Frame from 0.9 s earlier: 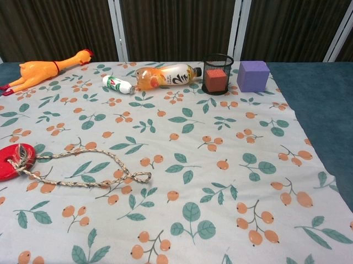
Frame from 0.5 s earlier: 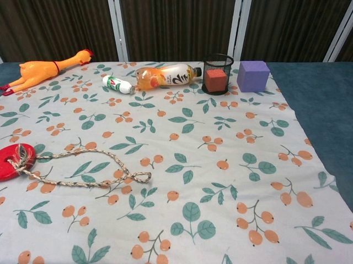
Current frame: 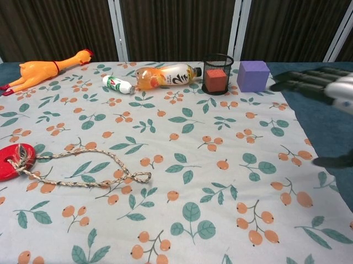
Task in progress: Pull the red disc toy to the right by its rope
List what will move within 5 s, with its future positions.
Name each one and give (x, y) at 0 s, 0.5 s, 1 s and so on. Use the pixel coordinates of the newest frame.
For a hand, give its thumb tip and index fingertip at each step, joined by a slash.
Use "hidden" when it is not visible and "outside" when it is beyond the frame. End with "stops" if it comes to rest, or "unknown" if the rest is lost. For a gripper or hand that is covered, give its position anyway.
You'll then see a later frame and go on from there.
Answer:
red disc toy with rope: (11, 162) (11, 162) (11, 162) (11, 162) (10, 162) (14, 162) (71, 163) (194, 159) (271, 149) (274, 148) (274, 148)
five-fingered robot hand: (313, 162)/(271, 88) (197, 180)/(152, 120) (175, 197)/(132, 143) (159, 207)/(118, 154) (150, 204)/(114, 156) (156, 179)/(130, 151) (220, 120)/(202, 105) (298, 68)/(280, 46) outside (317, 116)/(276, 52) outside

